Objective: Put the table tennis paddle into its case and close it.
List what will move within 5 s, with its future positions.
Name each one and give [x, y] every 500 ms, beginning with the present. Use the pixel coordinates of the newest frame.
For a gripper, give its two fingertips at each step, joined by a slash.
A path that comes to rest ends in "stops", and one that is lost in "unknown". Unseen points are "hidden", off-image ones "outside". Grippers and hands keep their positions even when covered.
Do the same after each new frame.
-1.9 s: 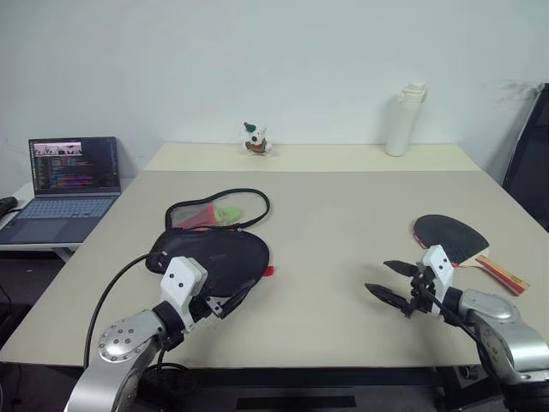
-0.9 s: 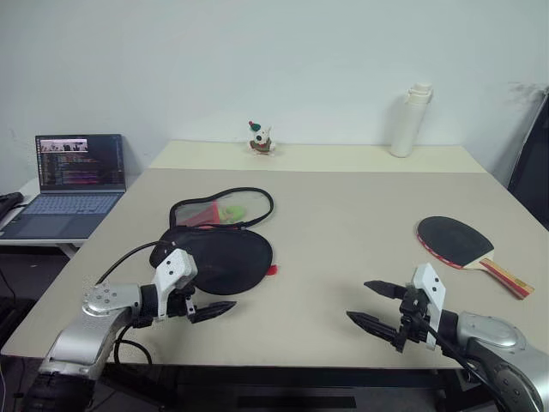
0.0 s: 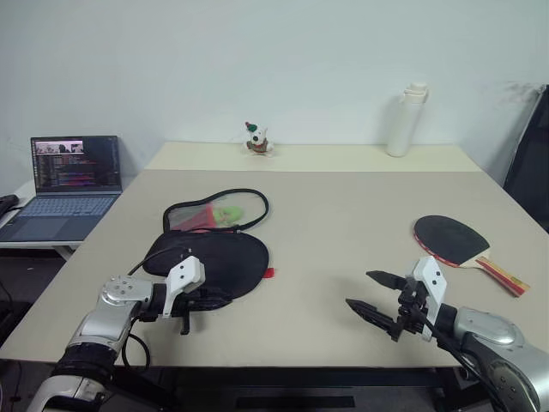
black and red paddle case: [211, 247] [238, 240] [259, 237] [269, 237] [269, 237] [267, 236] [266, 236] [265, 236] [263, 235] [269, 235] [297, 233]
green ring zipper pull: [228, 215] [234, 215] [242, 213] [245, 212] [245, 212] [244, 212] [242, 212] [241, 212] [239, 212] [243, 213] [260, 215]
left gripper: [232, 301]/[230, 296] [296, 277]/[293, 273] [331, 250]/[328, 247] [316, 236]/[306, 227] [262, 243]/[243, 225] [240, 253]/[222, 233] [231, 258]/[214, 239] [233, 259]/[216, 239] [235, 259]/[218, 239] [241, 263]/[224, 241] [257, 271]/[243, 245]
right gripper: [345, 300]/[365, 273] [351, 288]/[372, 264] [353, 290]/[375, 266] [351, 282]/[373, 260] [328, 262]/[353, 250] [298, 262]/[322, 249] [273, 266]/[296, 252] [267, 269]/[285, 257] [261, 272]/[274, 261] [273, 269]/[277, 265] [321, 262]/[324, 257]

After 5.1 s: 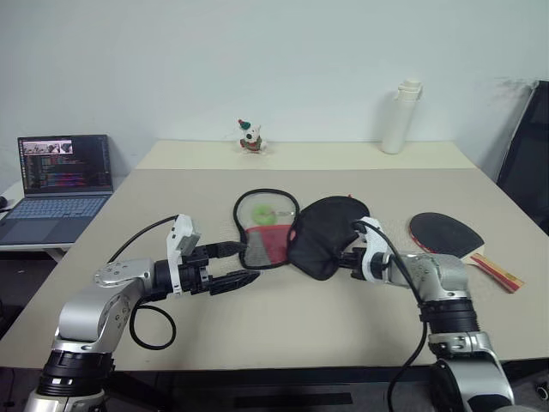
black and red paddle case: [303, 233] [331, 236] [338, 226] [340, 224] [339, 225] [339, 225] [339, 225] [335, 225] stops
table tennis paddle: [456, 245] [456, 245] [456, 245] [456, 245] [456, 245] [456, 245] [456, 245] [452, 242] [452, 242] [448, 245] [428, 262]
green ring zipper pull: [263, 215] [291, 215] [298, 213] stops
left gripper: [261, 273]/[247, 245] [255, 264]/[241, 237] [258, 266]/[245, 239] [262, 268]/[248, 242] [264, 269]/[250, 242] [274, 261]/[262, 233] [280, 266]/[269, 237] [292, 277]/[285, 242] [296, 282]/[291, 244] [293, 286]/[289, 248] [292, 290]/[287, 251]
right gripper: [331, 260]/[334, 256] [364, 266]/[366, 262] [377, 251]/[379, 246] [385, 241]/[390, 236] [393, 221]/[407, 215] [425, 243]/[444, 229] [426, 253]/[449, 235] [468, 263]/[498, 255] [462, 267]/[488, 257] [460, 270]/[475, 264] [437, 290]/[451, 285]

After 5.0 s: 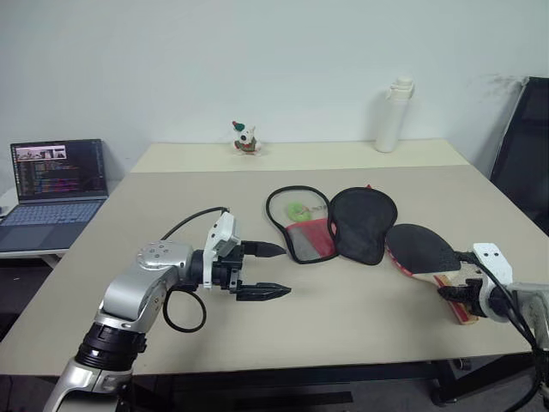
table tennis paddle: [428, 262] [429, 266] [423, 263] [397, 236] [371, 209] [363, 211] stops
left gripper: [292, 290]/[287, 251] [297, 293]/[292, 254] [297, 294]/[292, 255] [294, 295]/[288, 257] [291, 296]/[284, 258] [291, 297]/[283, 260] [292, 298]/[283, 261] [292, 298]/[283, 261] [287, 297]/[277, 261] [277, 261]/[271, 244] [271, 233]/[268, 231]
right gripper: [437, 290]/[451, 285] [434, 294]/[450, 289] [427, 288]/[441, 285] [401, 260]/[412, 257] [374, 232]/[383, 228] [362, 232]/[372, 229] [358, 230]/[368, 227] [339, 223]/[365, 218] [353, 224]/[376, 215] [347, 237]/[373, 221] [355, 245]/[383, 225]

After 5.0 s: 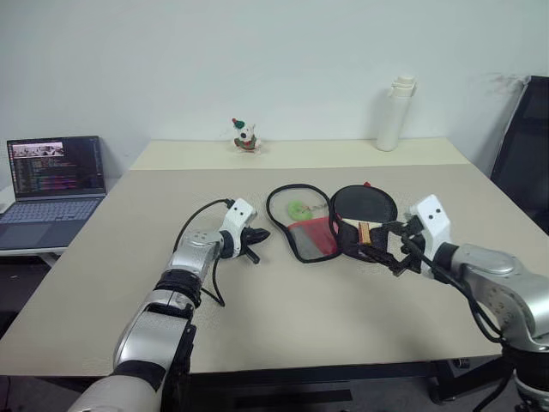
black and red paddle case: [332, 224] [343, 223] [355, 222] [362, 221] [364, 221] [362, 220] [354, 220] [329, 233] [314, 269] [318, 291] [325, 293]
table tennis paddle: [364, 214] [364, 214] [364, 214] [364, 214] [364, 214] [361, 214] [355, 214] [330, 226] [314, 259] [318, 278] [325, 280]
green ring zipper pull: [298, 212] hidden hidden hidden [299, 212] [298, 211] [292, 212] [282, 212] [276, 222] [278, 235] [281, 236]
left gripper: [271, 233]/[268, 231] [305, 226]/[302, 223] [340, 218]/[336, 214] [356, 209]/[352, 206] [303, 214]/[299, 212] [287, 216]/[283, 213] [279, 223]/[275, 221] [255, 265]/[252, 263] [256, 302]/[253, 299] [253, 308]/[251, 305] [254, 309]/[251, 305]
right gripper: [355, 245]/[383, 225] [369, 247]/[398, 229] [383, 249]/[414, 233] [393, 248]/[425, 234] [378, 226]/[403, 221] [371, 229]/[389, 224] [360, 230]/[370, 227] [334, 246]/[339, 243] [319, 282]/[323, 278] [328, 302]/[332, 299] [337, 303]/[341, 299]

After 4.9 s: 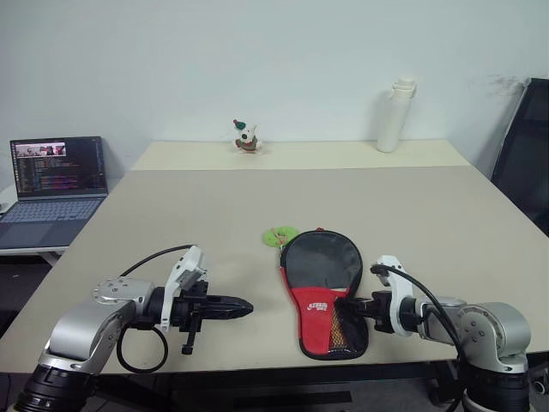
black and red paddle case: [324, 293] [326, 293] [328, 293] [328, 293] [328, 293] [328, 293] [328, 293] [328, 293] [328, 294] [337, 296] [336, 297]
table tennis paddle: [324, 280] [326, 280] [327, 280] [327, 280] [327, 280] [327, 280] [327, 280] [327, 280] [328, 282] [339, 285] [339, 286]
green ring zipper pull: [280, 236] [282, 237] [282, 237] [282, 237] [282, 237] [283, 237] [284, 236] [286, 230] [322, 221] [361, 221] [359, 229]
left gripper: [254, 309]/[251, 306] [254, 308]/[252, 305] [256, 305]/[252, 301] [266, 281]/[256, 273] [276, 257]/[259, 245] [285, 243]/[266, 230] [283, 242]/[273, 234] [283, 233]/[279, 230] [320, 225]/[316, 221] [357, 223]/[355, 219] [369, 230]/[359, 218]
right gripper: [335, 303]/[338, 300] [345, 302]/[352, 298] [357, 300]/[377, 296] [337, 290]/[359, 280] [317, 280]/[340, 264] [303, 273]/[327, 255] [300, 274]/[322, 257] [299, 277]/[319, 261] [299, 289]/[319, 272] stops

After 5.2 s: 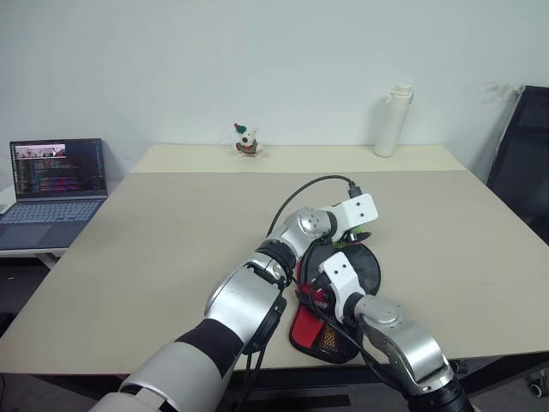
black and red paddle case: [335, 297] [335, 297] [335, 297] [333, 297] [325, 297] [309, 301] [306, 301] [314, 302] [318, 302] stops
table tennis paddle: [337, 286] [337, 286] [337, 286] [335, 286] [326, 286] [309, 289] [307, 289] [314, 290] [319, 290] stops
green ring zipper pull: [354, 233] [353, 251] [351, 251] [348, 250] [337, 250] [316, 253] [312, 252] [319, 253] [323, 253] stops
left gripper: [371, 233]/[357, 218] [328, 203]/[313, 184] [295, 220]/[281, 204] [282, 239]/[270, 224] [279, 249]/[267, 233] [278, 253]/[267, 237] [279, 256]/[268, 240] [287, 273]/[277, 255] [303, 296]/[295, 270] [316, 300]/[306, 270] [314, 303]/[305, 270]
right gripper: [295, 291]/[316, 275] [317, 294]/[340, 277] [347, 276]/[370, 263] [359, 260]/[379, 254] [352, 256]/[363, 254] [332, 255]/[339, 253] [327, 254]/[336, 249] [338, 249]/[357, 237] [347, 242]/[370, 229] [330, 249]/[352, 232] [306, 259]/[327, 238]

